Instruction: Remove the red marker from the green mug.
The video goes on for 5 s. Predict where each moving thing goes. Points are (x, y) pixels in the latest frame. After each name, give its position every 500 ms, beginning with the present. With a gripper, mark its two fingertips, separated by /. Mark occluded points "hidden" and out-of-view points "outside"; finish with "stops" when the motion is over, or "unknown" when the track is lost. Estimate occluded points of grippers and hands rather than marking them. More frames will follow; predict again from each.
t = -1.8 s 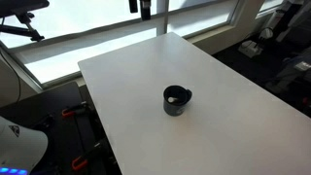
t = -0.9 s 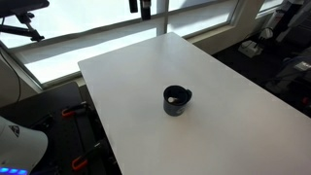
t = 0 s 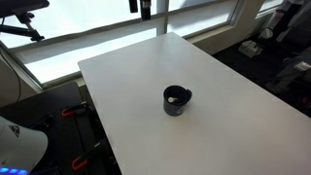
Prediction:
gripper: (147, 19)/(135, 12) (149, 26)/(137, 18) (157, 51)/(148, 38) (159, 57)/(150, 42) (162, 69)/(153, 53) (174, 77)/(165, 60) (175, 83)/(167, 66) (175, 86)/(168, 70) (175, 90)/(167, 73) (187, 100)/(173, 83) (187, 101)/(173, 83)

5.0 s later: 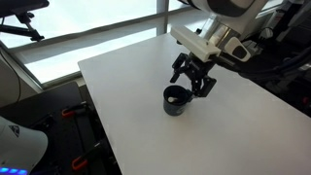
red marker: (174, 100) (174, 100) (174, 100) (174, 100) (174, 100) (175, 101) (176, 101) (178, 101) (181, 99) (191, 92) (199, 77)
gripper: (187, 101)/(173, 83) (185, 103)/(172, 86) (184, 106)/(171, 89) (184, 109)/(170, 92) (182, 110)/(169, 94) (177, 110)/(170, 100) (175, 106)/(171, 102) (174, 105)/(171, 101) (179, 103)/(176, 99) (189, 91)/(186, 86) (199, 71)/(195, 67)

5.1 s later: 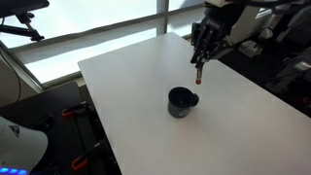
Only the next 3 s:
red marker: (199, 73) (182, 63) (170, 70) (166, 80) (163, 90) (163, 91) (162, 93)
gripper: (199, 68)/(194, 64) (182, 58)/(178, 55) (171, 68)/(167, 64) (166, 82)/(162, 78) (164, 88)/(161, 84) (164, 89)/(161, 84) (165, 91)/(160, 83)

